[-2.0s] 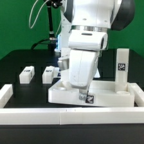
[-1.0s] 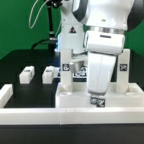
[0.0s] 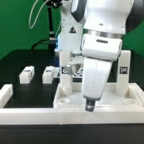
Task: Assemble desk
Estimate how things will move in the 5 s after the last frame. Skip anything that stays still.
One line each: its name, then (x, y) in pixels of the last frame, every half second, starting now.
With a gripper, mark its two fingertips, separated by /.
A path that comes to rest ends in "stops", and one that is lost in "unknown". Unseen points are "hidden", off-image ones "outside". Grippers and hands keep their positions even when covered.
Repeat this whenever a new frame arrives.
gripper: (90, 108)/(91, 101) (89, 110)/(91, 100) (81, 87)/(85, 79) (55, 70)/(69, 66) (34, 62)/(58, 60) (9, 55)/(38, 55) (4, 60)/(30, 60) (4, 60)/(25, 60) (9, 63)/(28, 61) (14, 62)/(32, 59) (17, 63)/(34, 62)

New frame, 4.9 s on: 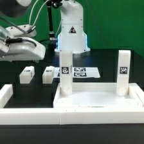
white desk leg: (49, 75) (49, 75) (49, 75) (49, 75) (49, 75) (49, 75) (49, 75) (49, 75) (50, 75) (50, 75) (51, 69)
gripper: (17, 62)/(34, 62) (22, 66)/(40, 66) (25, 66)/(41, 66) (18, 64)/(34, 65) (23, 64)/(38, 66) (32, 66)/(47, 67) (37, 70)/(53, 72) (38, 73)/(53, 75) (41, 74)/(50, 75) (42, 74)/(49, 75) (41, 69)/(48, 69)

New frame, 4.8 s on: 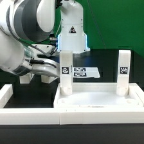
white desk leg: (50, 75) (51, 61) (55, 52) (78, 46) (90, 43) (97, 46) (105, 50) (114, 52) (128, 56) (136, 63) (134, 71)
gripper: (42, 74)/(49, 75) (41, 51)/(47, 51) (44, 50)/(51, 50) (79, 30)/(87, 30) (80, 28)/(89, 28) (93, 27)/(103, 26) (104, 29)/(116, 28) (108, 31)/(120, 30) (132, 36)/outside (132, 42)/outside (129, 49)/(142, 48)

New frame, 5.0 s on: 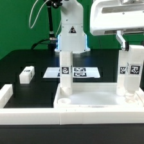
white desk leg: (134, 71) (134, 73) (135, 76) (135, 78) (134, 79) (134, 81) stops
gripper: (129, 49)/(142, 48) (132, 52)/outside (131, 55)/(143, 54) (130, 58)/(143, 58) (130, 60)/(143, 60) (123, 61)/outside (122, 60)/outside (120, 53)/outside (121, 50)/outside (121, 53)/outside (120, 63)/outside

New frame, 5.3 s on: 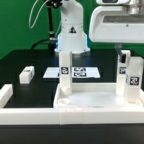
white desk leg: (134, 81) (134, 81) (134, 81) (135, 81) (135, 81) (135, 81) (135, 81) (137, 81) (136, 81) stops
gripper: (125, 63)/outside (128, 62)/(141, 64) (130, 63)/(138, 66) (136, 62)/(143, 67) (131, 64)/outside (127, 65)/outside (124, 69)/outside (132, 69)/outside (131, 68)/(141, 71) (131, 68)/(135, 71) (124, 68)/outside

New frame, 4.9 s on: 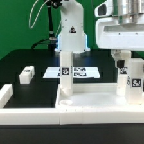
gripper: (123, 68)/outside (122, 70)/outside (128, 71)/outside (130, 70)/(142, 71) (136, 70)/(139, 73) (127, 70)/outside (122, 70)/outside (128, 72)/outside (127, 72)/(139, 73) (130, 70)/(134, 73) (126, 70)/(140, 75)

